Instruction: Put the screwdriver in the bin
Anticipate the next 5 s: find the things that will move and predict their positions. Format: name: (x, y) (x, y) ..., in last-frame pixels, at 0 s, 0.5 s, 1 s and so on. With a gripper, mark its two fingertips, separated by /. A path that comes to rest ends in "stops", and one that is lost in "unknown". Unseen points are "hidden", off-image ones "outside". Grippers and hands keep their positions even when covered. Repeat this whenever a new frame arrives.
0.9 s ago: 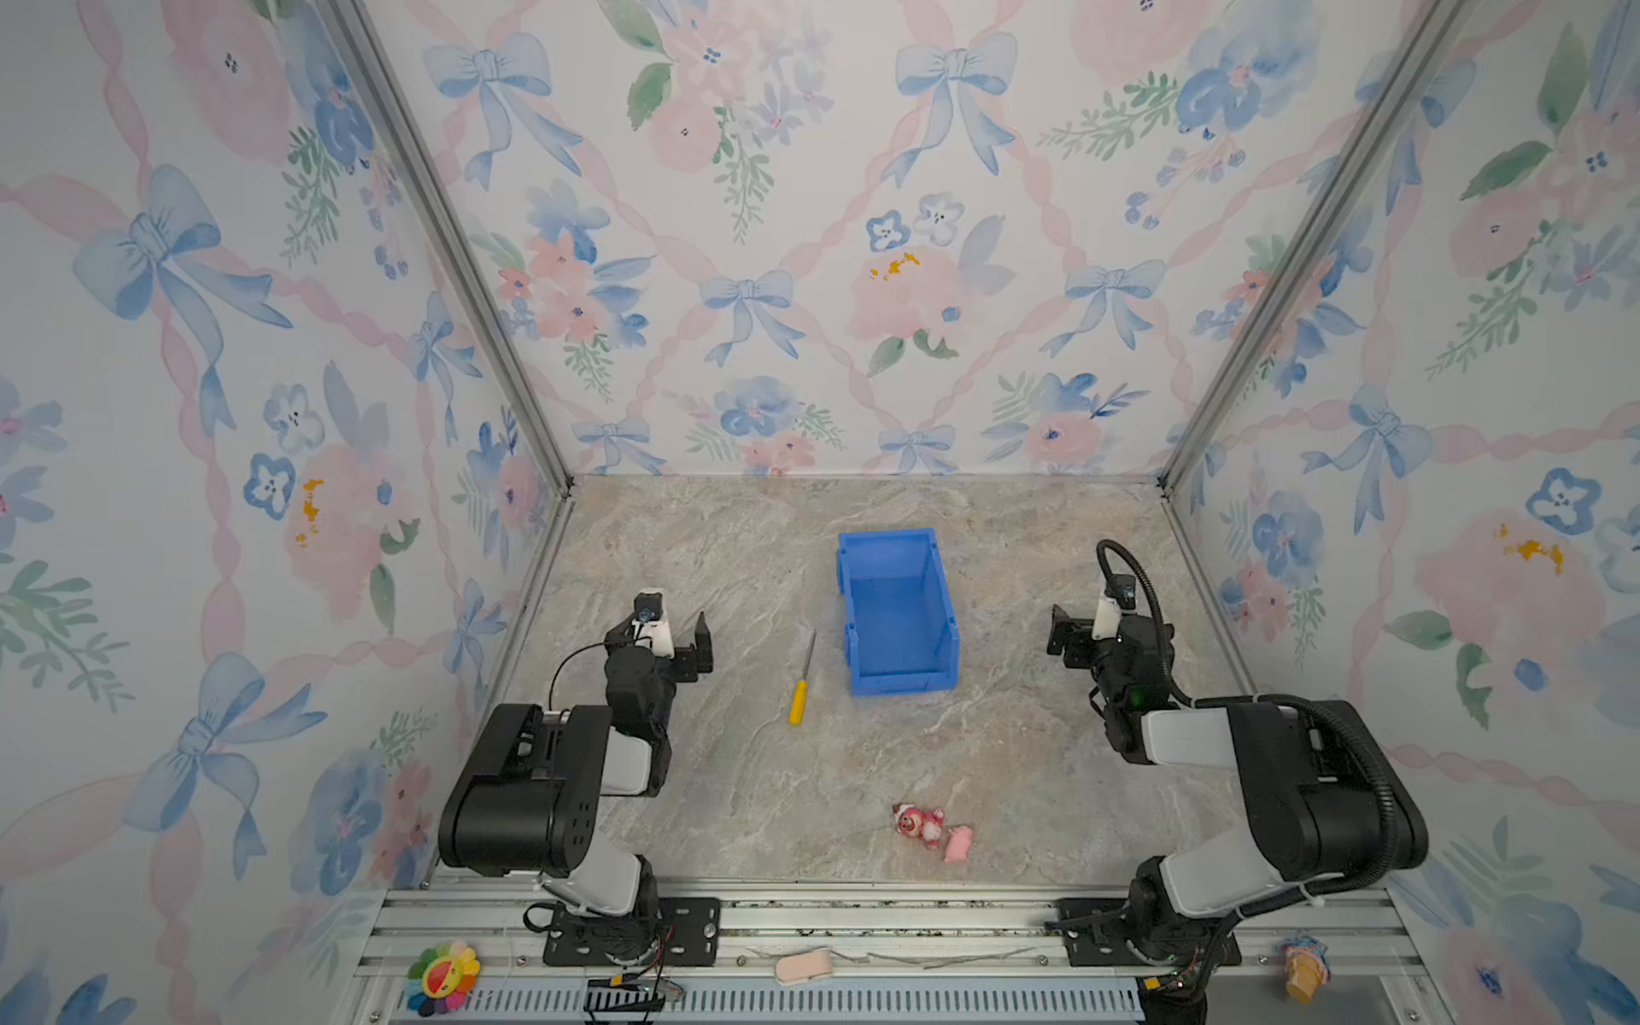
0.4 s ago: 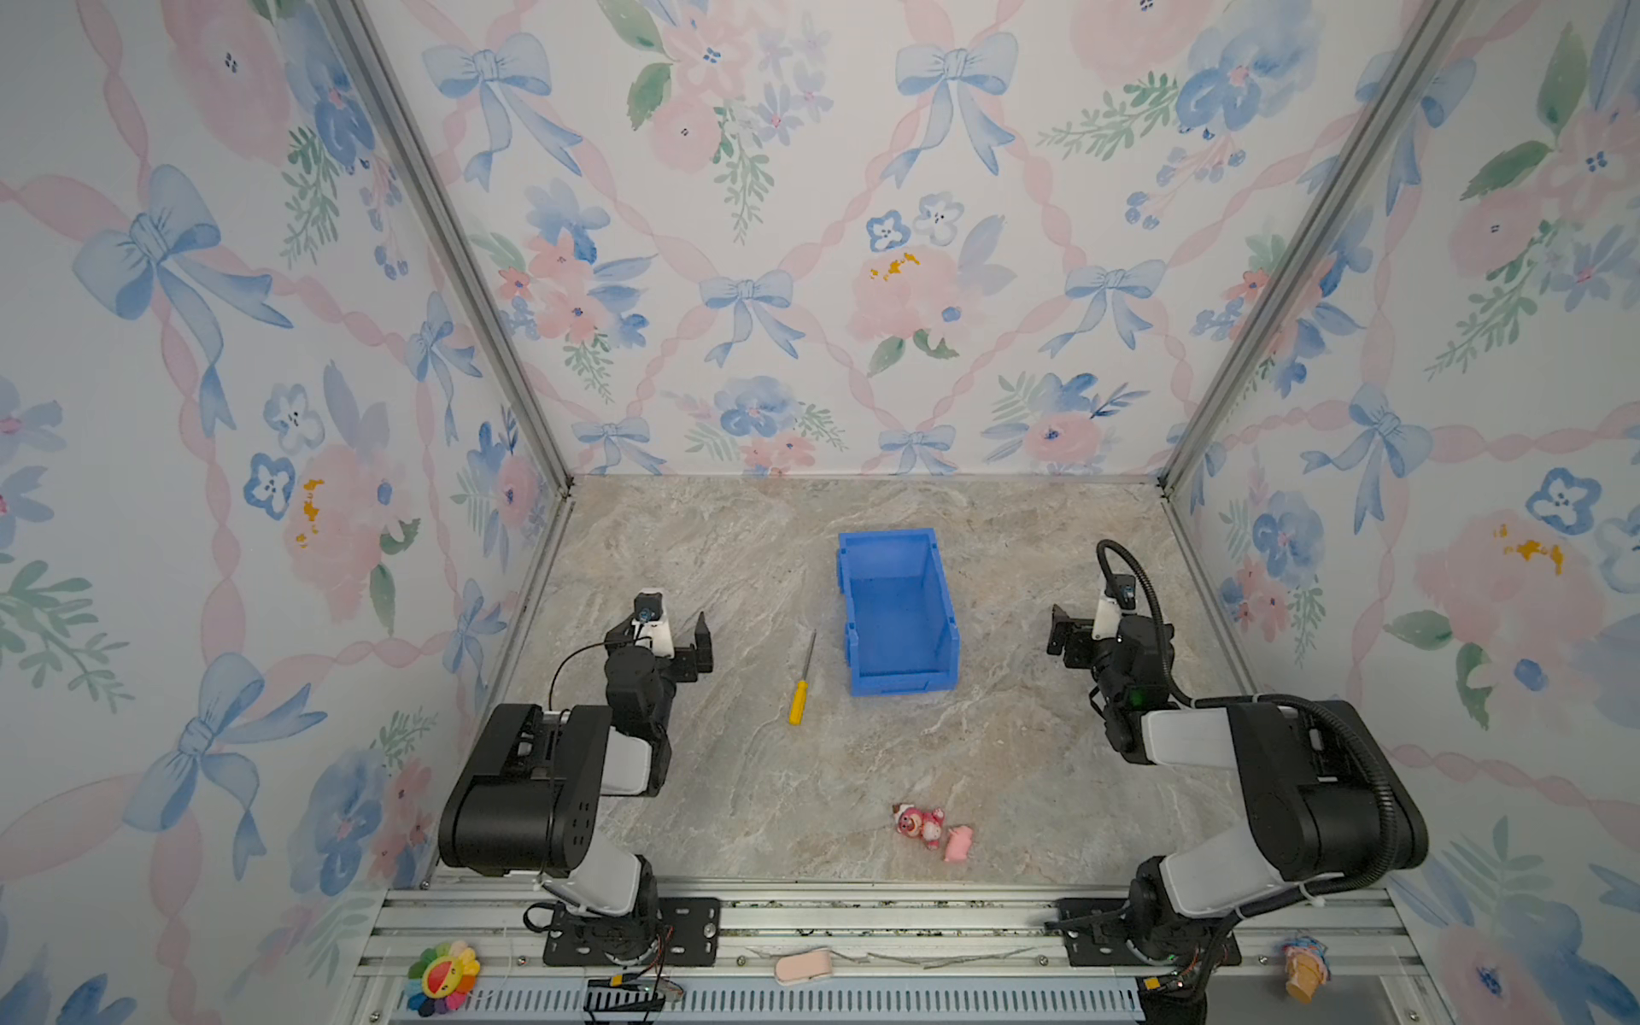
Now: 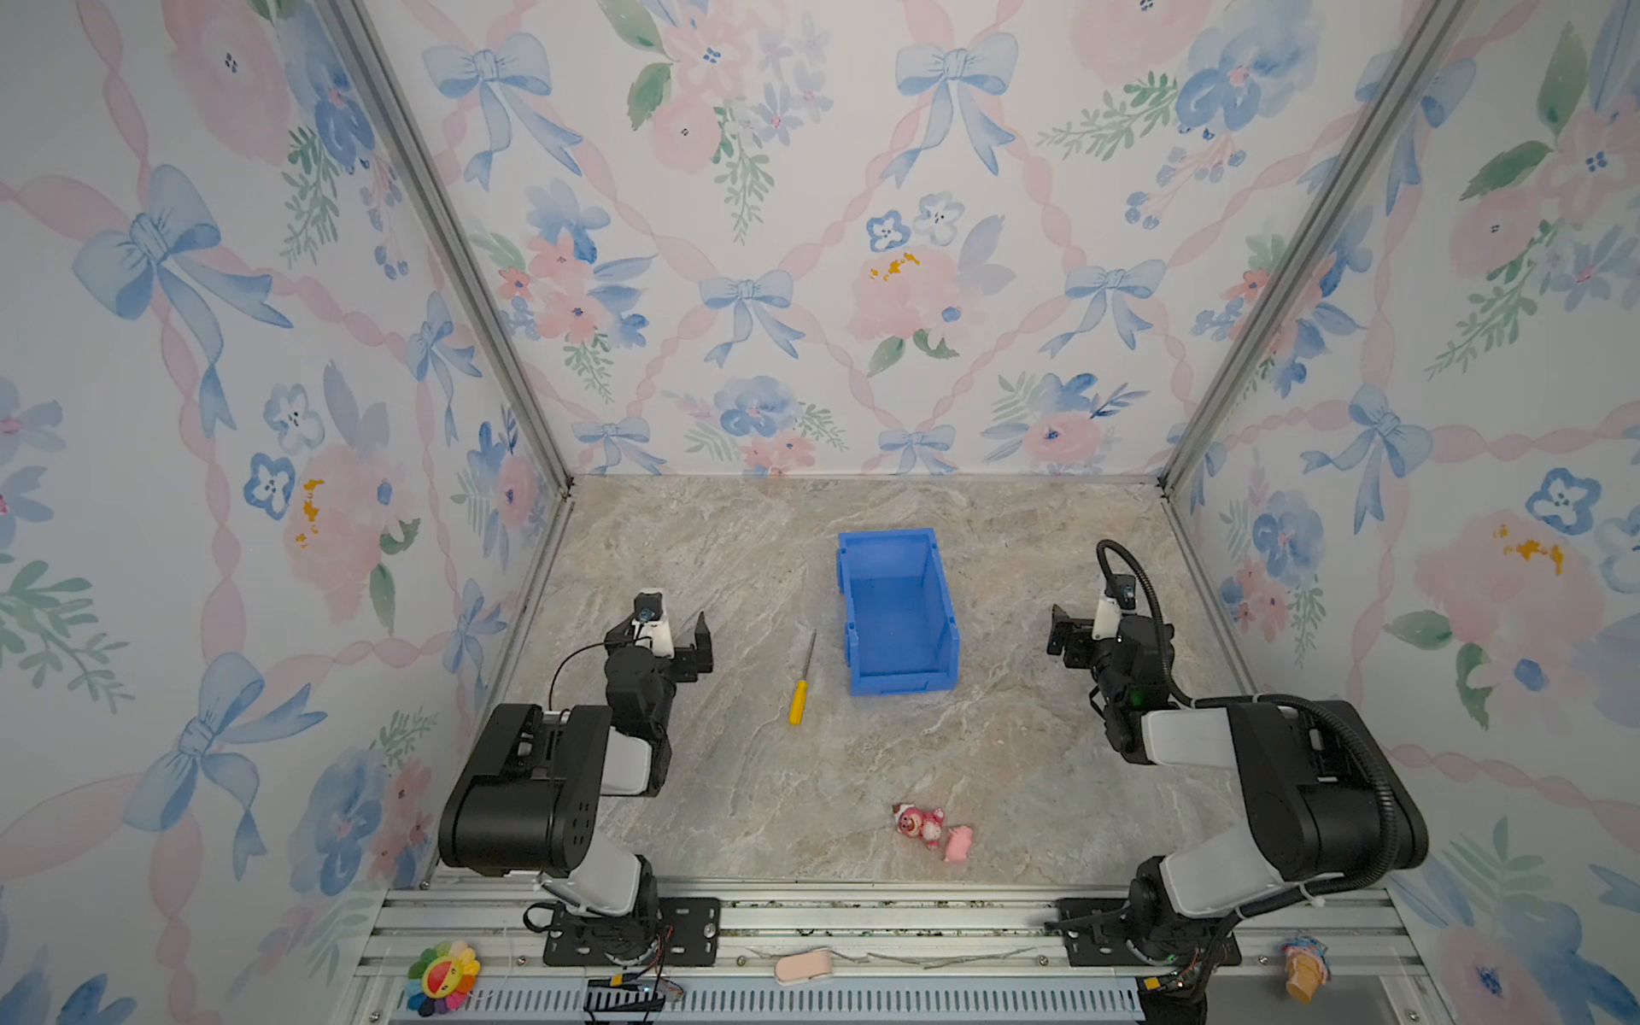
left gripper: (633, 615)/(702, 612) (633, 615)/(702, 612) (621, 629)/(692, 625) (618, 641)/(688, 636) (643, 642)/(706, 641) (696, 645)/(745, 650) (750, 666)/(791, 671) (779, 683)/(815, 686) (784, 688)/(814, 691) (790, 693)/(813, 695) (813, 684)/(833, 687)
right gripper: (1056, 607)/(1122, 610) (1045, 612)/(1115, 612) (1053, 628)/(1123, 630) (1060, 639)/(1132, 642) (1070, 632)/(1140, 636) (1059, 648)/(1123, 652) (1032, 675)/(1090, 671) (1017, 686)/(1073, 679) stops

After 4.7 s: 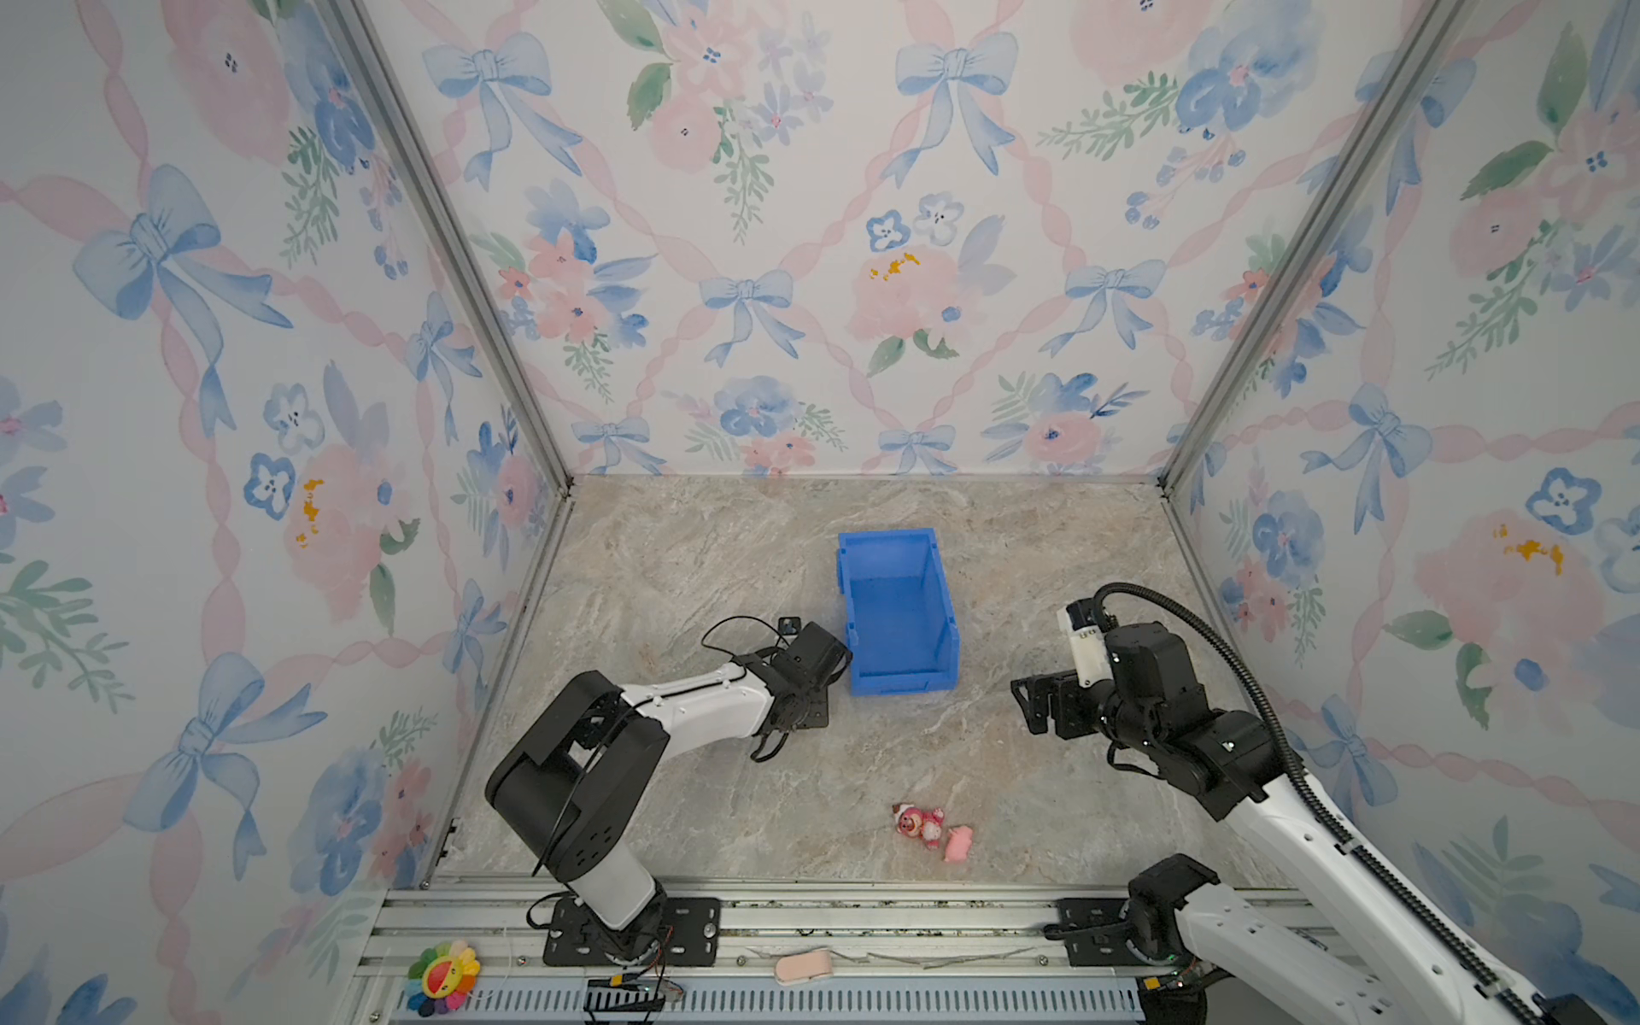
left gripper: (792, 694)/(812, 697) (827, 676)/(847, 680) (862, 659)/(882, 663) (897, 641)/(917, 646) (901, 647)/(922, 650) (897, 647)/(927, 651) (897, 641)/(944, 648) (831, 635)/(905, 644) (700, 649)/(788, 653) (630, 659)/(713, 655) (616, 649)/(693, 643)
right gripper: (1012, 684)/(1069, 676) (1014, 682)/(1070, 676) (1016, 681)/(1072, 675) (1017, 679)/(1074, 674) (1022, 681)/(1078, 674) (1027, 681)/(1084, 676) (1046, 673)/(1109, 672) (1076, 662)/(1145, 666) (1091, 675)/(1160, 682) (1084, 675)/(1154, 680) (1070, 653)/(1139, 655)

